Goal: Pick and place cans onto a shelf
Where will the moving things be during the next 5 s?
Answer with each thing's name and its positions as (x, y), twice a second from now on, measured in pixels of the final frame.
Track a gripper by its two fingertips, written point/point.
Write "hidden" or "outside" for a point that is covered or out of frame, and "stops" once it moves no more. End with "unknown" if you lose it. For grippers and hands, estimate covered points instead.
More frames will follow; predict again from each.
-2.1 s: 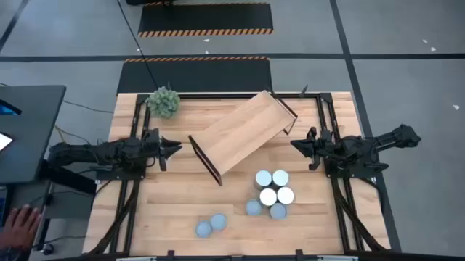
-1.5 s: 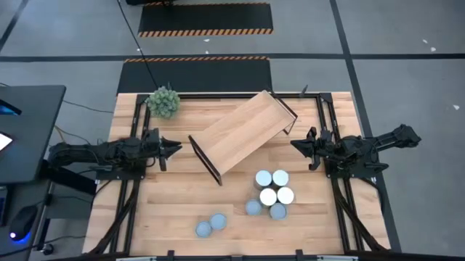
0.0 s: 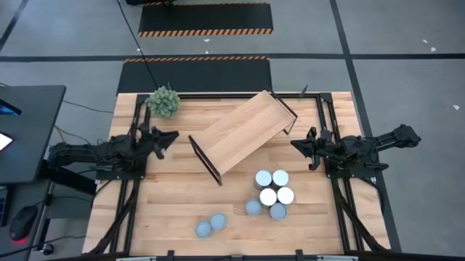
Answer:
robot's left gripper: (178, 131)/(178, 133) (176, 128)/(177, 129) (172, 124)/(171, 124) (164, 115)/(162, 116) (163, 114)/(161, 116) (167, 118)/(164, 123) stops
robot's right gripper: (290, 141)/(290, 141) (290, 141)/(290, 141) (301, 129)/(301, 129) (302, 122)/(302, 122) (288, 126)/(288, 125) (278, 149)/(283, 139) (275, 171)/(280, 156) (273, 181)/(278, 163) (275, 182)/(278, 164) (275, 185)/(278, 167) (278, 184)/(280, 166)

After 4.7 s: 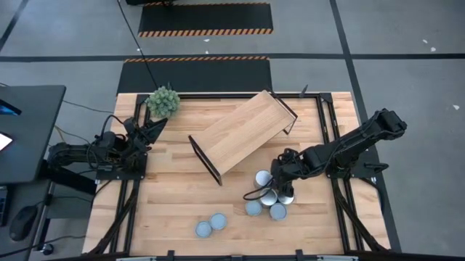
tall can with pinkish label: (280, 180) (282, 176) (285, 171) (287, 152) (279, 128) (271, 112) (267, 103) (264, 102) (264, 99) (264, 96) (264, 95)
robot's right gripper: (277, 185)/(280, 166) (278, 181)/(280, 166) (286, 177)/(284, 163) (289, 157)/(285, 141) (281, 133)/(278, 117) (272, 116)/(268, 101) (267, 107)/(264, 93) (264, 107)/(262, 92) (264, 105)/(261, 87) (268, 100)/(265, 81) (275, 93)/(274, 75)

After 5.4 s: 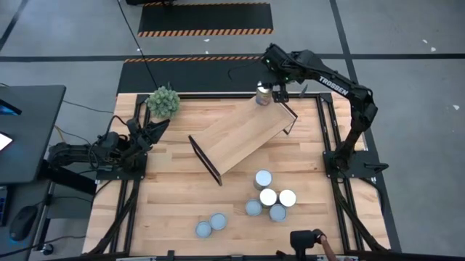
tall can with yellow-green label: (287, 198) (287, 198) (287, 198) (287, 198) (287, 198) (287, 198) (287, 198) (287, 198) (287, 198) (287, 198) (287, 187)
robot's right gripper: (274, 92)/(274, 73) (279, 96)/(280, 77) (280, 113)/(288, 98) (270, 144)/(276, 128) (275, 166)/(277, 148) (280, 177)/(280, 158) (284, 187)/(283, 168) (300, 200)/(296, 180) (294, 206)/(290, 186) (289, 206)/(283, 188) (286, 199)/(283, 185)

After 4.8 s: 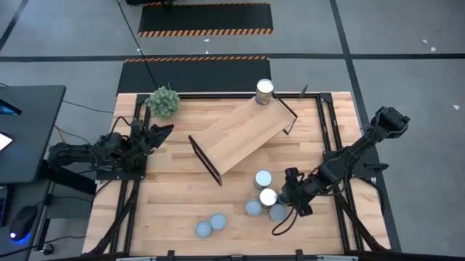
tall can with yellow-green label: (286, 197) (288, 172) (291, 147) (285, 128) (280, 118) (280, 111) (280, 109) stops
robot's right gripper: (287, 204)/(283, 189) (291, 186)/(288, 171) (294, 155)/(292, 140) (287, 135)/(285, 120) (282, 124)/(280, 110) (283, 118)/(282, 103) (286, 116)/(284, 98) (291, 107)/(291, 89) (297, 128)/(299, 111) (285, 154)/(285, 136) (269, 178)/(270, 159)

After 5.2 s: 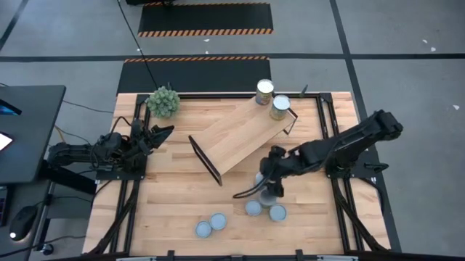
tall can with dark label: (263, 180) (263, 180) (263, 180) (263, 179) (265, 177) (271, 171) (271, 149) (255, 120) (250, 109) (251, 107) (253, 106)
robot's right gripper: (263, 184)/(264, 166) (257, 186)/(258, 167) (258, 186)/(260, 168) (261, 186)/(263, 169) (264, 182)/(265, 165) (270, 176)/(270, 161) (274, 150)/(275, 133) (254, 123)/(254, 107) (249, 112)/(248, 97) (254, 111)/(251, 94) (255, 109)/(253, 90)

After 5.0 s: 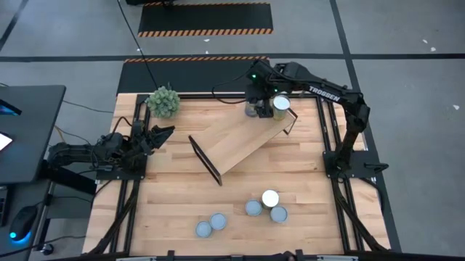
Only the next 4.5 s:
robot's left gripper: (175, 128)/(173, 131) (175, 128)/(173, 131) (175, 128)/(173, 131) (173, 127)/(169, 130) (170, 123)/(165, 125) (171, 126)/(165, 127) (171, 132)/(164, 137) (178, 133)/(177, 140) stops
robot's right gripper: (255, 109)/(253, 90) (255, 104)/(255, 84) (244, 129)/(241, 108) (243, 162)/(241, 141) (258, 193)/(258, 172) (259, 206)/(262, 185) (249, 186)/(256, 168) (254, 188)/(259, 171) (253, 187)/(258, 169) (261, 200)/(265, 181)

